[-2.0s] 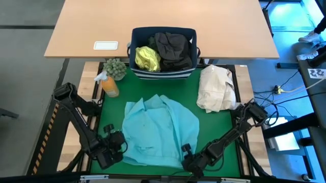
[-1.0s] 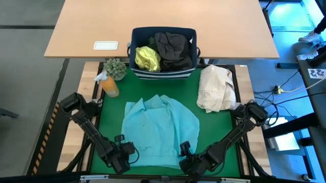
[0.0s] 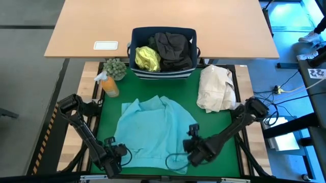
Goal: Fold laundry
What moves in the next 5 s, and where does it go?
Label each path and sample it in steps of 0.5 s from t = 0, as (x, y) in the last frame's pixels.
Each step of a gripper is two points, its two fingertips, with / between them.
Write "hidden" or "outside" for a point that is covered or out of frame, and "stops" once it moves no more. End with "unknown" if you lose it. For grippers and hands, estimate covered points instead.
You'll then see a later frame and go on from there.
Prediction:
robot's left gripper: (117, 153)/(118, 157) (114, 150)/(115, 153) (112, 145)/(114, 148) (128, 135)/(130, 138) (135, 116)/(135, 117) (128, 104)/(128, 104) (120, 105)/(120, 105) (128, 100)/(128, 101) (138, 100)/(139, 101) (130, 96)/(131, 96) (139, 99)/(140, 99)
robot's right gripper: (187, 140)/(187, 133) (189, 132)/(189, 127) (193, 130)/(193, 128) (178, 135)/(178, 134) (176, 136)/(176, 136) (171, 116)/(171, 116) (185, 113)/(185, 113) (190, 111)/(190, 111) (182, 110)/(182, 109) (186, 111)/(186, 111) (187, 110)/(187, 110)

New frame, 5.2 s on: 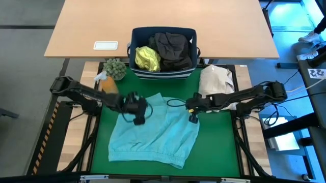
turquoise shorts: (153, 131) (153, 131) (153, 131) (153, 131) (153, 131) (151, 127) (149, 125) stops
robot's left gripper: (145, 108)/(145, 109) (152, 132)/(152, 132) (154, 138)/(154, 139) (152, 141)/(152, 141) (153, 141)/(153, 142) (157, 141)/(157, 142) (161, 134)/(161, 138) (165, 133)/(165, 140) stops
robot's right gripper: (186, 109)/(186, 109) (182, 132)/(182, 132) (183, 150)/(183, 149) (183, 162)/(182, 159) (183, 165)/(177, 155) (174, 148)/(174, 146) (168, 133)/(168, 132) (167, 132)/(167, 131) stops

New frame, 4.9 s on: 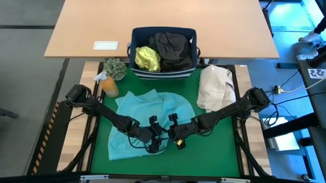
robot's left gripper: (166, 131)/(167, 139) (164, 130)/(165, 137) (164, 132)/(165, 134) (164, 134)/(164, 135) (163, 139)/(163, 139) (161, 145)/(160, 145) (157, 149)/(157, 150) (149, 146)/(149, 146) (150, 151)/(150, 151) (145, 149)/(145, 149) (140, 135)/(140, 135)
robot's right gripper: (165, 133)/(164, 133) (165, 133)/(165, 133) (165, 133)/(165, 133) (175, 134)/(171, 127) (185, 132)/(182, 123) (189, 129)/(187, 121) (185, 123)/(184, 117) (184, 117)/(184, 116) (190, 115)/(190, 115) (192, 127)/(192, 127) (194, 132)/(193, 128)

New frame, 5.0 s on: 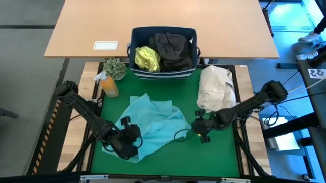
turquoise shorts: (146, 129) (145, 129) (145, 129) (145, 129) (143, 132) (141, 132) stops
robot's left gripper: (140, 135)/(140, 135) (138, 133)/(138, 134) (139, 134)/(139, 134) (136, 139)/(136, 139) (137, 157)/(137, 157) (132, 149)/(132, 149) (130, 147)/(130, 147) stops
robot's right gripper: (194, 132)/(193, 128) (186, 134)/(186, 128) (183, 132)/(183, 128) (189, 122)/(189, 122) (190, 117)/(190, 117) (184, 114)/(184, 114) (178, 117)/(178, 116) (187, 128)/(187, 124) (179, 136)/(179, 130) (178, 131)/(178, 129) (186, 117)/(186, 117)

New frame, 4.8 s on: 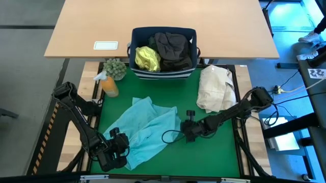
turquoise shorts: (140, 132) (140, 132) (140, 132) (140, 132) (140, 131) (144, 130) (149, 129) (139, 130) (138, 130) stops
robot's left gripper: (129, 147)/(129, 147) (129, 147)/(129, 147) (129, 147)/(129, 147) (129, 147)/(129, 147) (129, 147)/(129, 147) (137, 157)/(137, 157) (150, 167)/(150, 167) (130, 155)/(130, 155) (110, 141)/(111, 141) (103, 138)/(105, 139) (96, 135)/(98, 138)
robot's right gripper: (182, 124)/(182, 124) (187, 123)/(187, 122) (178, 128)/(177, 120) (173, 124)/(172, 117) (175, 119)/(175, 119) (188, 121)/(188, 121) (190, 118)/(190, 118) (165, 101)/(165, 101) (153, 102)/(153, 102) (149, 100)/(149, 99) (150, 102)/(149, 96)

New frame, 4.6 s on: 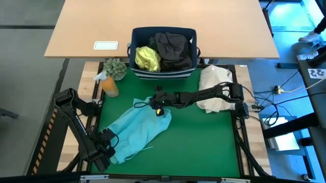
robot's left gripper: (102, 138)/(103, 139) (97, 135)/(99, 138) (103, 138)/(105, 142) (120, 140)/(121, 143) (118, 146)/(119, 149) (129, 153)/(130, 156) (137, 146)/(137, 149) (120, 136)/(121, 140) (123, 147)/(124, 150) (137, 144)/(137, 148) (117, 137)/(117, 137)
robot's right gripper: (149, 99)/(149, 98) (150, 104)/(149, 98) (154, 118)/(153, 115) (159, 125)/(158, 124) (161, 126)/(161, 126) (166, 118)/(166, 117) (169, 103)/(169, 102) (165, 118)/(165, 117) (164, 113)/(164, 113) (164, 103)/(164, 102) (164, 121)/(164, 121)

